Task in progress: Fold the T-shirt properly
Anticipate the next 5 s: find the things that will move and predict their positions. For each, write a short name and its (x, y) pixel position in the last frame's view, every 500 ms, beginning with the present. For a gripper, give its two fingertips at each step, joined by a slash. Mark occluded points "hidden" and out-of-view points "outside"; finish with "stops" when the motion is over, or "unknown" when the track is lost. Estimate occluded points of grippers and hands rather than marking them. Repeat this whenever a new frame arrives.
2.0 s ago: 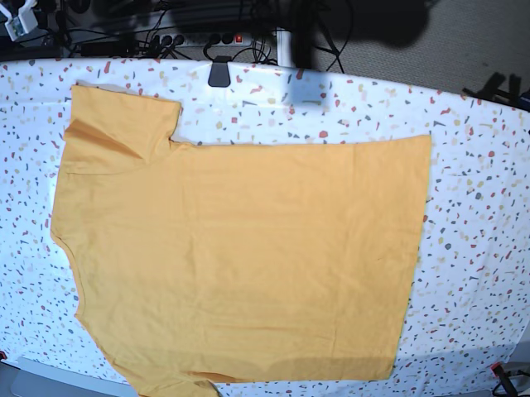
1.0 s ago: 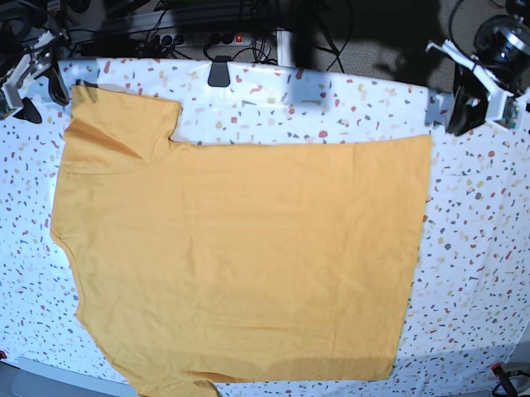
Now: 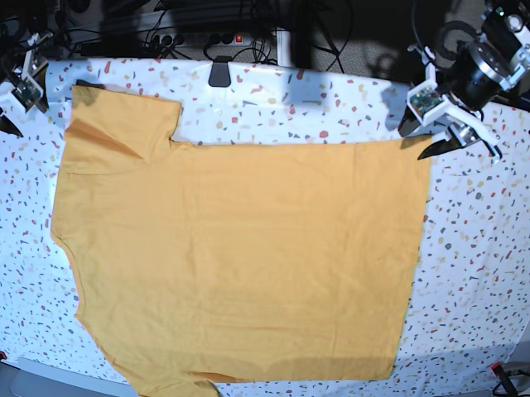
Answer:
yellow T-shirt: (231, 251) (231, 251) (231, 251) (231, 251) (231, 251) (231, 251) (231, 251) (231, 252) (232, 255) (235, 262) (238, 272)
robot's left gripper: (422, 157)/(406, 136) (444, 153)/(431, 135) (407, 146)/(399, 127) (415, 150)/(408, 132) (418, 153)/(418, 152) (415, 156)/(414, 155) (414, 156)/(414, 155) (414, 156)/(414, 155) (414, 156)/(414, 155) (413, 188)/(412, 187) (393, 221)/(392, 220)
robot's right gripper: (55, 104)/(35, 129) (68, 106)/(44, 137) (72, 108)/(47, 139) (74, 108)/(49, 139) (81, 104)/(56, 136) (123, 78)/(109, 108) (112, 97)/(99, 124) (109, 102)/(108, 103) (111, 129)/(110, 130) (113, 177)/(112, 177) (121, 213)/(120, 214)

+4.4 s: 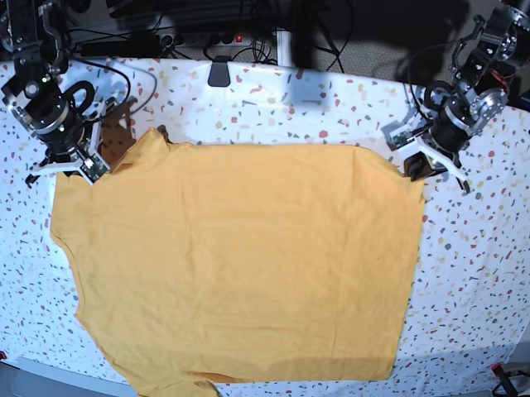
yellow T-shirt: (234, 261) (237, 270) (240, 279) (240, 289) (236, 298) stops
robot's left gripper: (414, 181)/(413, 179) (394, 217)/(393, 216) (400, 248)/(398, 247) (400, 269)/(398, 268) (402, 295)/(400, 294) (407, 305)/(406, 305) stops
robot's right gripper: (108, 172)/(107, 172) (121, 206)/(120, 207) (111, 236)/(110, 237) (93, 264)/(92, 265) (79, 301)/(78, 301) (107, 310)/(107, 311) (109, 330)/(108, 330) (117, 327)/(108, 330) (121, 320)/(95, 329) (134, 271)/(110, 278) (138, 348)/(111, 350)

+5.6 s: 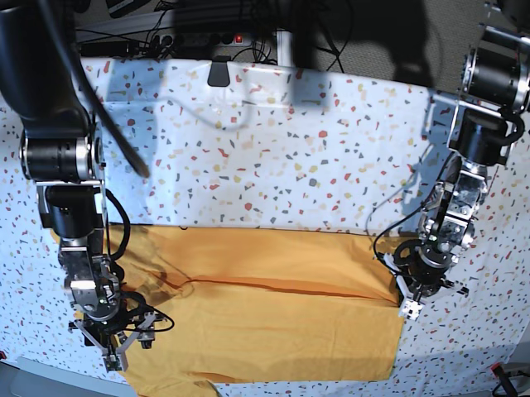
robot's left gripper: (406, 305)/(405, 305) (432, 313)/(405, 306) (429, 309)/(403, 304) (430, 299)/(404, 294) (431, 288)/(405, 283) (396, 306)/(369, 301) (377, 284)/(351, 281) (377, 280)/(351, 277) (377, 269)/(351, 265) (373, 261)/(348, 257) (364, 260)/(338, 256)
robot's right gripper: (152, 348)/(125, 351) (152, 342)/(125, 345) (174, 292)/(149, 300) (142, 310)/(116, 312) (148, 339)/(124, 342) (133, 295)/(109, 296) (120, 290)/(95, 291) (116, 276)/(91, 276) (117, 271)/(92, 271) (121, 244)/(97, 244) (123, 245)/(98, 246)

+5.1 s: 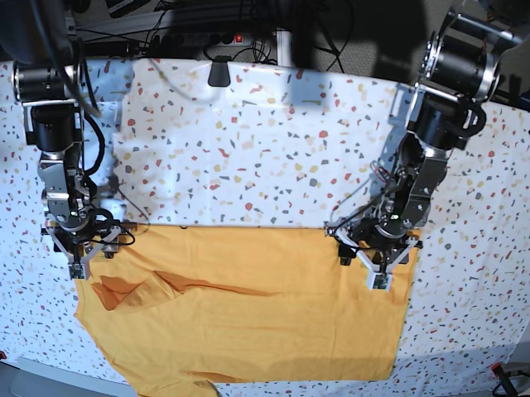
yellow T-shirt: (234, 301) (232, 295) (229, 289) (222, 275) (214, 261) (209, 252) (210, 251) (211, 249) (215, 241) (218, 225) (218, 208)
robot's left gripper: (364, 260)/(338, 256) (361, 245)/(335, 240) (363, 229)/(338, 222) (362, 217)/(336, 210) (355, 193)/(328, 184) (359, 257)/(329, 247) (367, 249)/(340, 242) (360, 223)/(335, 214) (368, 203)/(342, 193) (364, 178)/(338, 166) (374, 163)/(346, 150)
robot's right gripper: (123, 244)/(98, 246) (128, 228)/(103, 230) (127, 202)/(102, 206) (113, 192)/(88, 195) (107, 160)/(82, 166) (94, 151)/(69, 155) (96, 152)/(71, 155) (99, 157)/(74, 160) (102, 155)/(76, 160) (107, 129)/(82, 136) (106, 107)/(80, 116)

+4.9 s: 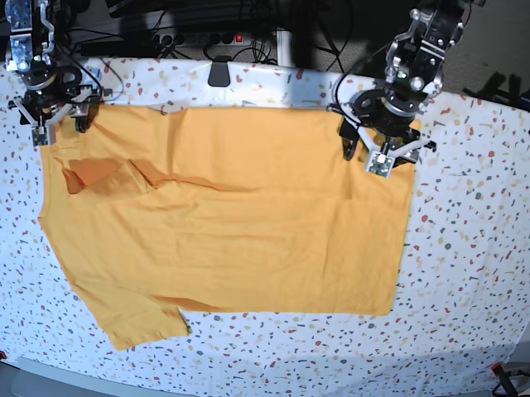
yellow T-shirt: (219, 211) (214, 196) (214, 191) (215, 186) (215, 183) (213, 180) stops
robot's left gripper: (371, 163)/(343, 151) (374, 153)/(347, 141) (374, 137)/(346, 126) (374, 123)/(346, 112) (375, 112)/(347, 100) stops
robot's right gripper: (106, 114)/(80, 122) (95, 91)/(69, 101) (86, 91)/(60, 100) (77, 93)/(52, 104) (77, 91)/(52, 102) (78, 86)/(52, 97) (66, 93)/(40, 104) (68, 127)/(40, 139) (88, 130)/(61, 140) (128, 222)/(102, 227) (142, 209)/(117, 222)

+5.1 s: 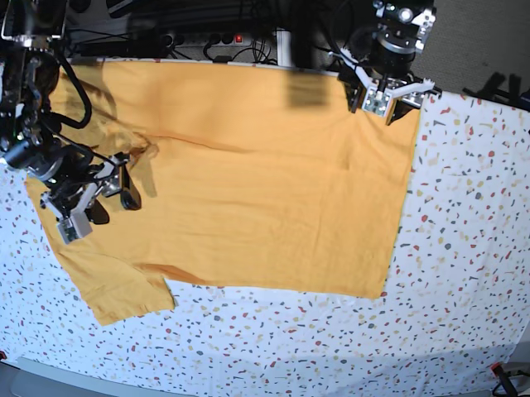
robot's left gripper: (378, 112)/(350, 99) (378, 112)/(350, 99) (378, 112)/(350, 100) (380, 116)/(352, 102) (381, 134)/(350, 120) (388, 208)/(355, 194) (398, 271)/(363, 257) (409, 311)/(379, 300) (418, 288)/(393, 288) (407, 268)/(385, 271) (365, 274)/(342, 274)
robot's right gripper: (142, 211)/(116, 225) (134, 155)/(109, 173) (176, 190)/(152, 203) (209, 254)/(183, 265) (209, 252)/(183, 263) (203, 248)/(176, 259) (190, 253)/(163, 262) (131, 264)/(105, 265) (132, 262)/(106, 263) (133, 259)/(107, 260) (134, 258)/(108, 259)

